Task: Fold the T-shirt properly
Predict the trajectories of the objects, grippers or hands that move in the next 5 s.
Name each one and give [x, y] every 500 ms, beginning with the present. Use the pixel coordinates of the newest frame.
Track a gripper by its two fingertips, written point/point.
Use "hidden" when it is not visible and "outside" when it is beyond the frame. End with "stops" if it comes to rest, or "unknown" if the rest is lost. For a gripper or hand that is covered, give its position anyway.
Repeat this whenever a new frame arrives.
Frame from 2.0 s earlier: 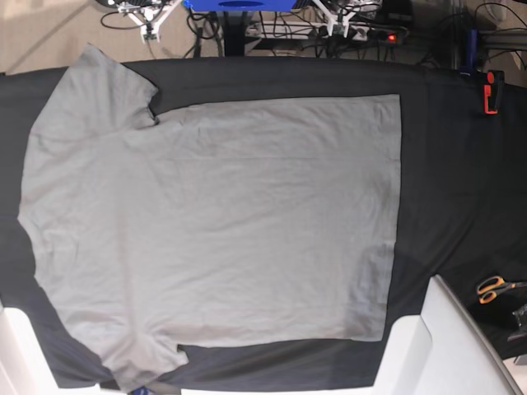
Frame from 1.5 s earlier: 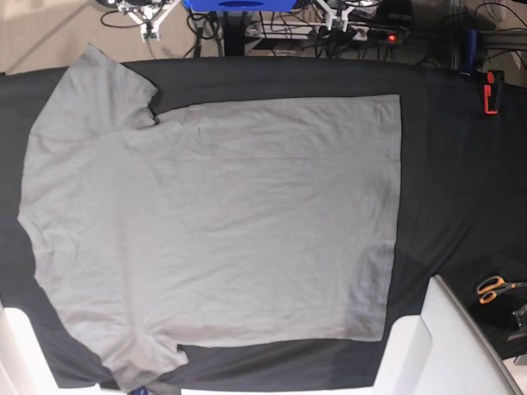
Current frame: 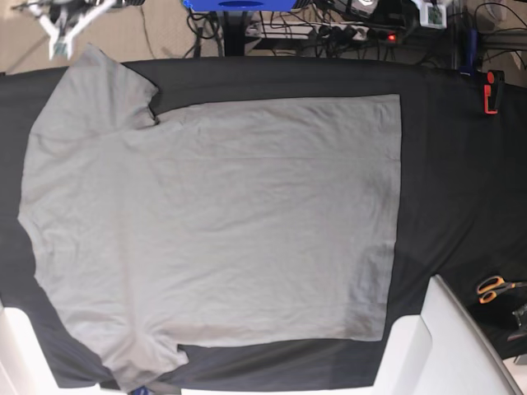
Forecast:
grey T-shirt: [199, 217] [199, 217] [199, 217] [199, 217] [199, 217] [199, 217] [199, 217] [199, 217] [199, 218] [198, 222] [200, 233]
robot's left gripper: [413, 28]/[413, 28] [452, 88]/[439, 88] [460, 82]/[454, 82] [456, 85]/[451, 86] [433, 86]/[429, 88] [426, 87]/[408, 97] [402, 105]/[387, 116] [387, 107]/[380, 112] [383, 112]/[382, 112] [372, 129]/[371, 130] [380, 163]/[379, 164]
robot's right gripper: [81, 30]/[80, 30] [82, 121]/[53, 118] [48, 114]/[28, 99] [68, 115]/[52, 103] [70, 96]/[70, 95] [71, 95]/[70, 95] [70, 95]/[70, 95] [71, 95]/[70, 95] [75, 96]/[75, 96] [58, 129]/[58, 129] [45, 173]/[45, 172]

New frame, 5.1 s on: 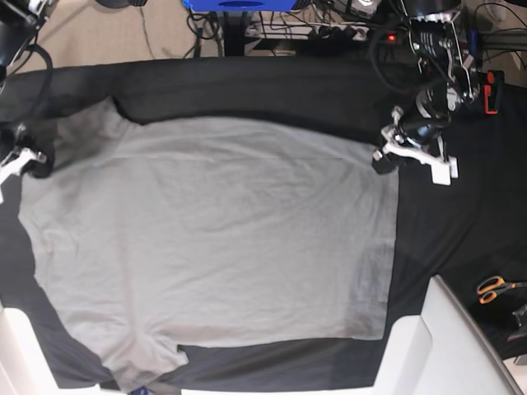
grey T-shirt: [200, 235] [202, 247] [203, 257] [203, 259] [203, 261] [202, 263] stops
robot's left gripper: [380, 171]/[380, 172] [385, 196]/[384, 196] [390, 206]/[389, 206] [380, 213]/[379, 213] [377, 229]/[376, 229] [377, 234]/[376, 235] [375, 233]/[374, 233] [386, 247]/[374, 253] [419, 266]/[378, 281] [402, 169]/[366, 184] [403, 161]/[370, 179]
robot's right gripper: [45, 179]/[44, 179] [34, 198]/[34, 197] [55, 224]/[55, 224] [63, 245]/[63, 245] [70, 257]/[69, 257] [71, 266]/[71, 266] [69, 273]/[68, 272] [75, 279]/[70, 277] [29, 271]/[13, 251] [28, 221]/[25, 193] [42, 213]/[41, 207]

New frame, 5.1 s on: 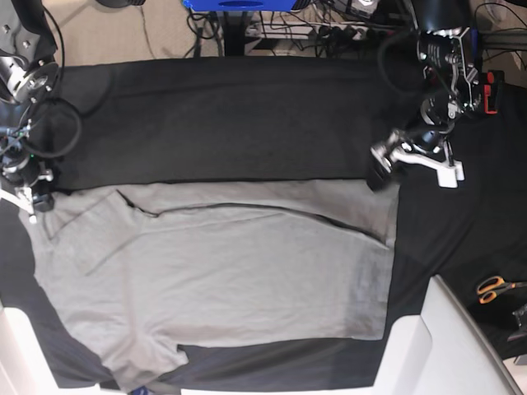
grey T-shirt: [204, 266] [204, 266] [204, 266] [205, 250] [207, 233] [208, 216] [209, 192] [210, 176] stops
robot's left gripper: [404, 164]/[374, 185] [405, 178]/[384, 206] [382, 193]/[365, 217] [369, 193]/[368, 194] [373, 176]/[373, 177] [385, 123]/[384, 123] [390, 98]/[389, 98] [390, 86]/[389, 86] [389, 86]/[389, 86] [414, 74]/[395, 88] [502, 94]/[483, 114]
robot's right gripper: [43, 208]/[43, 207] [43, 208]/[43, 207] [43, 207]/[43, 207] [43, 206]/[43, 205] [31, 197]/[31, 196] [31, 161]/[31, 161] [36, 127]/[35, 127] [36, 109]/[36, 108] [36, 109]/[35, 108] [35, 123]/[27, 102] outside

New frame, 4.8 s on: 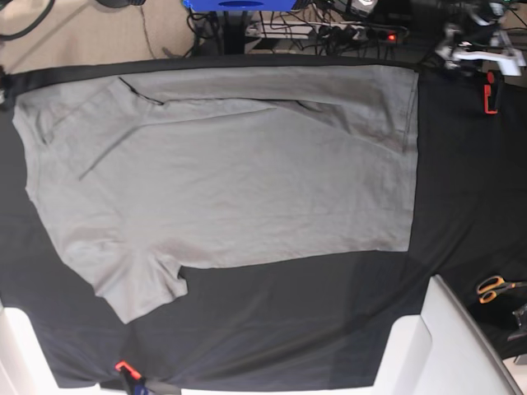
robot's left gripper: [467, 59]/[449, 81] [520, 119]/[497, 137] [520, 112]/[496, 129] [514, 105]/[491, 123] [484, 116]/[458, 130] [484, 119]/[459, 134] [489, 119]/[461, 132] [490, 125]/[461, 138] [491, 123]/[463, 136] [491, 125]/[462, 138] [480, 136]/[453, 151]
robot's right gripper: [5, 112]/outside [26, 232]/[4, 220] [59, 231]/[36, 221] [51, 227]/[50, 227] [48, 226]/[47, 226] [53, 210]/[52, 210] [54, 176]/[53, 176] [69, 234]/[36, 232] [77, 245]/[52, 236] [95, 249]/[67, 242] [89, 245]/[88, 245]

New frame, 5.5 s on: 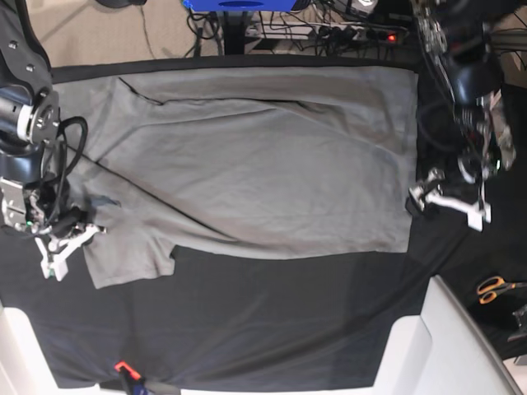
grey T-shirt: [212, 166] [212, 165] [212, 165] [210, 161] [208, 157] [207, 155] [207, 155] [207, 155] [209, 155] [216, 162] [220, 169]
robot's left gripper: [442, 190]/[411, 212] [423, 211]/[387, 230] [405, 206]/[395, 211] [402, 198]/[401, 199] [411, 179]/[410, 179] [454, 188]/[420, 204] [421, 207]/[389, 222] [404, 211]/[403, 212] [408, 214]/[406, 215] [423, 240]/[422, 241] [429, 255]/[428, 255]
robot's right gripper: [88, 244]/[88, 244] [84, 241]/[84, 241] [84, 241]/[83, 241] [83, 239]/[83, 239] [84, 239]/[83, 239] [85, 239]/[84, 239] [85, 239]/[85, 239] [83, 239]/[83, 239] [84, 240]/[84, 240] [83, 261]/[83, 261] [76, 280]/[76, 280]

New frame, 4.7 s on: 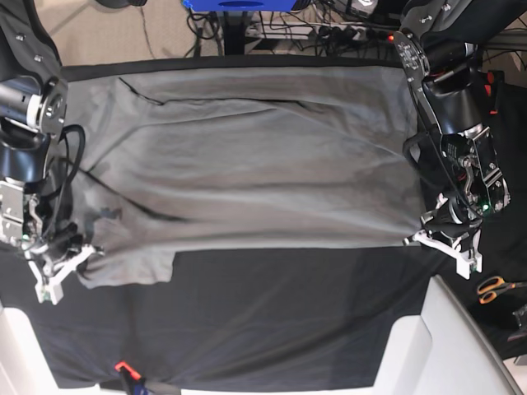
grey T-shirt: [219, 165] [221, 171] [221, 174] [218, 172] [215, 163] [213, 151] [213, 141] [214, 139] [215, 138] stops
robot's left gripper: [426, 246]/[425, 246] [429, 260]/[428, 261] [431, 264]/[430, 264] [429, 250]/[428, 250] [420, 219]/[418, 219] [425, 204]/[424, 204] [419, 174]/[417, 174] [418, 165]/[416, 165] [421, 162]/[419, 162] [427, 166]/[426, 165] [427, 159]/[426, 159]
robot's right gripper: [82, 271]/[82, 271] [78, 289]/[77, 289] [94, 299]/[94, 299] [94, 271]/[94, 271] [84, 251]/[84, 251] [80, 225]/[79, 225] [70, 200]/[69, 200] [82, 186]/[82, 186] [74, 184]/[74, 184] [61, 191]/[61, 192] [60, 174]/[60, 174]

